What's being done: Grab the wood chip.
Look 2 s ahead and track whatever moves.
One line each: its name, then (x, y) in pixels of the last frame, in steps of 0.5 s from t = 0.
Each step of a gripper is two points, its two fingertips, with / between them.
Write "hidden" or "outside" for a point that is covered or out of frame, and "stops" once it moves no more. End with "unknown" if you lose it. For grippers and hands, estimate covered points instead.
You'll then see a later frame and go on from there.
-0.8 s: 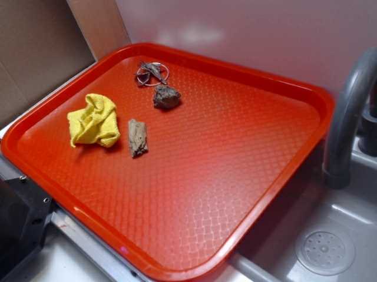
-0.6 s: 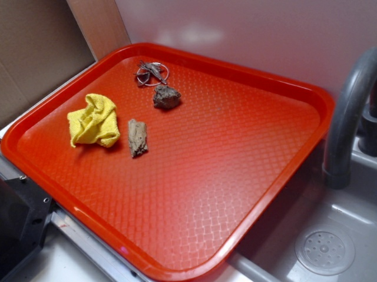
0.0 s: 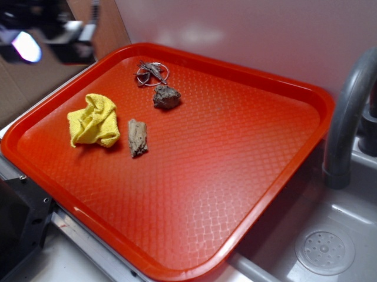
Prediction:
wood chip: (138, 138) (138, 138) (138, 138) (140, 134) (142, 130)
yellow cloth: (94, 123) (94, 123) (90, 122) (87, 122) (86, 123)
robot's right gripper: (41, 54)/(82, 55) (107, 132)/(152, 123) (125, 149)/(168, 141) (139, 140)/(164, 135) (131, 132)/(154, 133)

